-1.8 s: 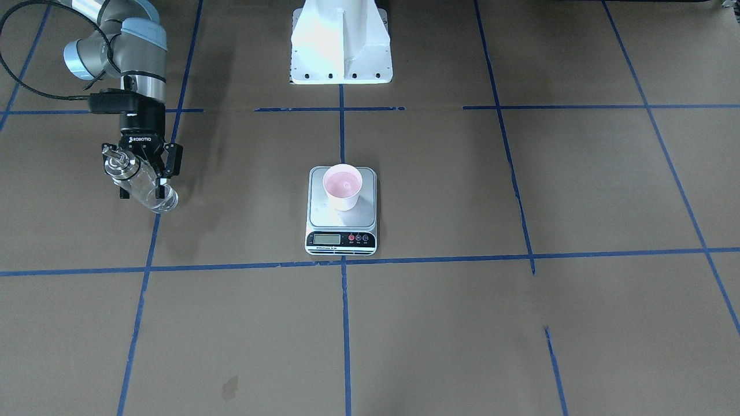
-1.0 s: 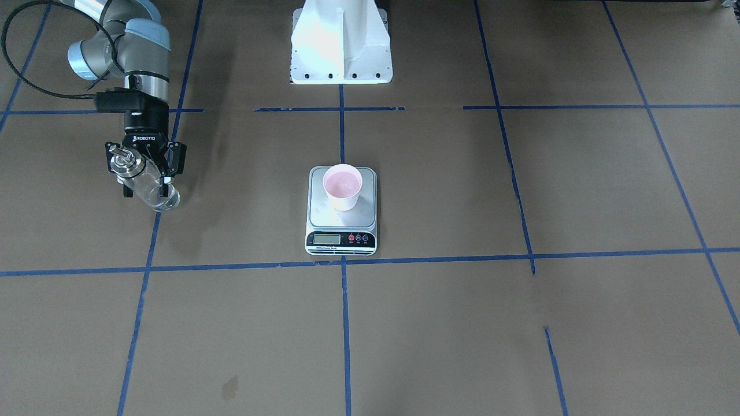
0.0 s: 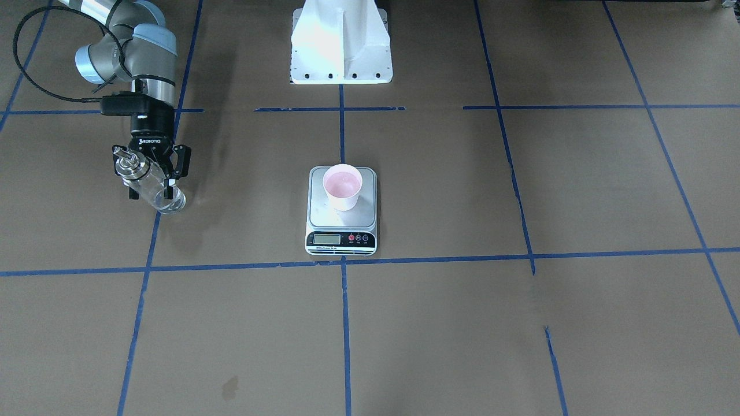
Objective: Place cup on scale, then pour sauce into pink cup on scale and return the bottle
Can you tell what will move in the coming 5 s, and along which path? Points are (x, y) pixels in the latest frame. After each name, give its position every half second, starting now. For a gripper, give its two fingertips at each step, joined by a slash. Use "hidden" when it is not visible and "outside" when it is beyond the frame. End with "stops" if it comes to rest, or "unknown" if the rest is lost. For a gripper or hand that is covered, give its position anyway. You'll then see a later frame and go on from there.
black two-finger gripper: (134, 198)/(169, 198) (134, 200)/(168, 200) (133, 202)/(168, 202) (130, 200)/(170, 200) (126, 198)/(173, 198) (126, 189)/(176, 190) (125, 180)/(180, 182) (123, 171)/(178, 173) (111, 164)/(161, 164) (79, 165)/(125, 164) (48, 181)/(82, 180)

